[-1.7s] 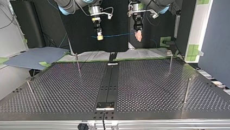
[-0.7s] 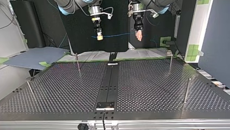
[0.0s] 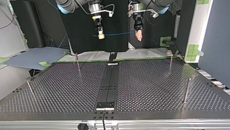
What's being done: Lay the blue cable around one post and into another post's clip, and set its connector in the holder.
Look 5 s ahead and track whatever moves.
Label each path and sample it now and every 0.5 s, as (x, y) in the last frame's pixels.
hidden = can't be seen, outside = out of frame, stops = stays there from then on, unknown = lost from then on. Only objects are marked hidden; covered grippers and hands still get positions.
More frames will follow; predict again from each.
blue cable: (126, 33) (126, 32) (127, 34) (128, 42) (133, 51) (144, 57) (149, 59) (153, 61) (158, 65) (163, 70) (169, 74)
robot's left gripper: (139, 35) (139, 35) (141, 32) (147, 39) (157, 50) (172, 58) (182, 59) (182, 65) (199, 75) (197, 83) (211, 90)
robot's right gripper: (101, 36) (101, 35) (102, 37) (100, 46) (103, 53) (110, 60) (116, 60) (118, 62) (120, 63) (123, 66) (126, 69)

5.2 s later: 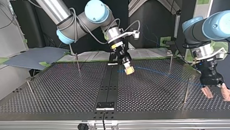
blue cable: (171, 76) (174, 81) (168, 82) (161, 83) (155, 81) (150, 79) (146, 78) (143, 74) (142, 67) (142, 63) (141, 66)
robot's left gripper: (215, 91) (218, 97) (207, 96) (196, 89) (191, 89) (190, 89) (189, 89) stops
robot's right gripper: (129, 70) (130, 71) (123, 74) (109, 71) (98, 66) (84, 64) (70, 60) (53, 51) (59, 41) (63, 38) (58, 40)

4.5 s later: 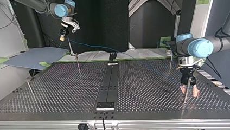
blue cable: (142, 63) (141, 66) (142, 68) (145, 64) (148, 61) (150, 60) (153, 59) (155, 58) (158, 58) (157, 59) (156, 61)
robot's left gripper: (189, 89) (189, 90) (190, 91) (190, 91) (190, 91) (188, 90) (188, 83) (191, 77) (206, 74) (228, 81) (228, 89)
robot's right gripper: (63, 38) (58, 40) (52, 45) (58, 49) (63, 49) (68, 49) (72, 48) (76, 47) (79, 45) (78, 45) (72, 47)

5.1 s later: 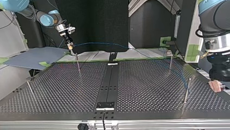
robot's left gripper: (224, 87) (207, 78) (201, 77) (200, 78) (201, 78) (201, 78) (201, 77) (201, 77) (201, 77) (196, 74) (179, 65)

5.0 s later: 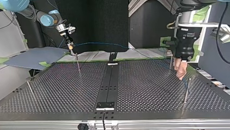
robot's left gripper: (180, 66) (156, 57) (141, 47) (133, 43) (123, 38) (110, 35) (91, 32) (86, 30) (94, 35) (92, 34) (94, 34)
robot's right gripper: (72, 47) (72, 47) (72, 47) (72, 47) (72, 47) (71, 47) (68, 47) stops

